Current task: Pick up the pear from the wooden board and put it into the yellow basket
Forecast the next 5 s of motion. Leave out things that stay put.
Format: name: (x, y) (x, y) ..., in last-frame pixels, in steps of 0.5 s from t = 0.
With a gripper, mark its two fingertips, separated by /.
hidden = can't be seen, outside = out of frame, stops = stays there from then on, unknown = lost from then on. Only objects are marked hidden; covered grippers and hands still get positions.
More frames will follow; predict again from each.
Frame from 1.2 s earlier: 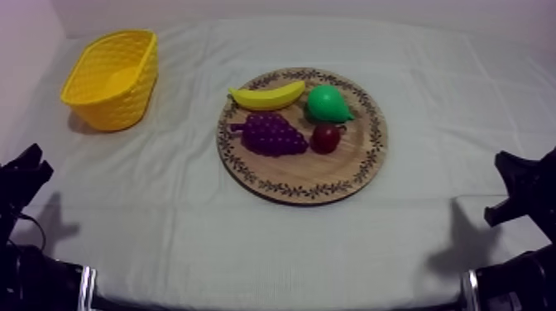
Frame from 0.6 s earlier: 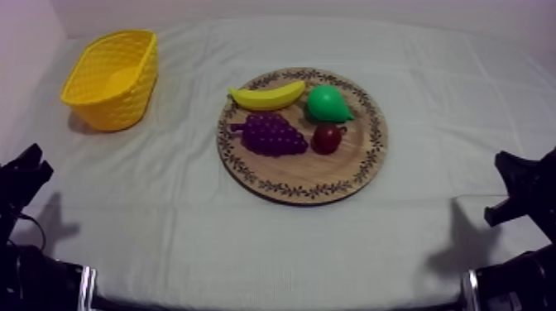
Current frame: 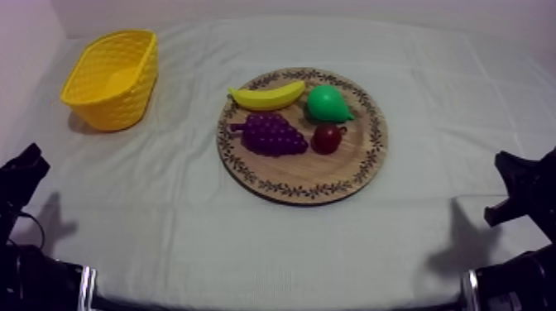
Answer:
robot's left gripper: (29, 148)/(30, 148) (28, 144)/(28, 144) outside outside outside outside outside/(285, 26) (297, 38)/(321, 84) (311, 64)/(331, 105) (313, 90)/(329, 126) (319, 101)/(332, 130)

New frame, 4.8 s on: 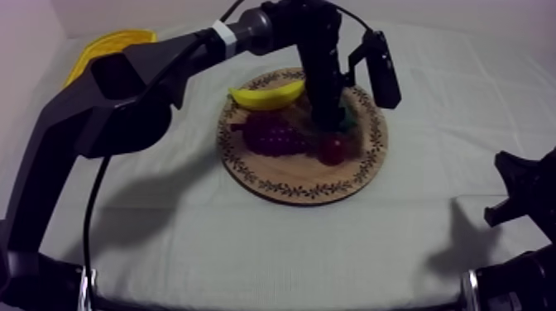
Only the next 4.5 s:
green toy pear: (334, 116) (318, 95) (263, 30) (212, 51) (160, 72) (120, 88) (125, 87) stops
dark red toy cherry: (332, 149) (323, 141) (331, 134) (329, 136) (327, 137) (325, 137) (324, 134) stops
robot's left gripper: (317, 99)/(331, 131) (307, 91)/(321, 118) outside/(257, 21) outside (90, 43)/(121, 54) (75, 27)/(112, 39) (40, 26)/(47, 26) (23, 106)/(23, 106) (38, 152)/(38, 152) unknown

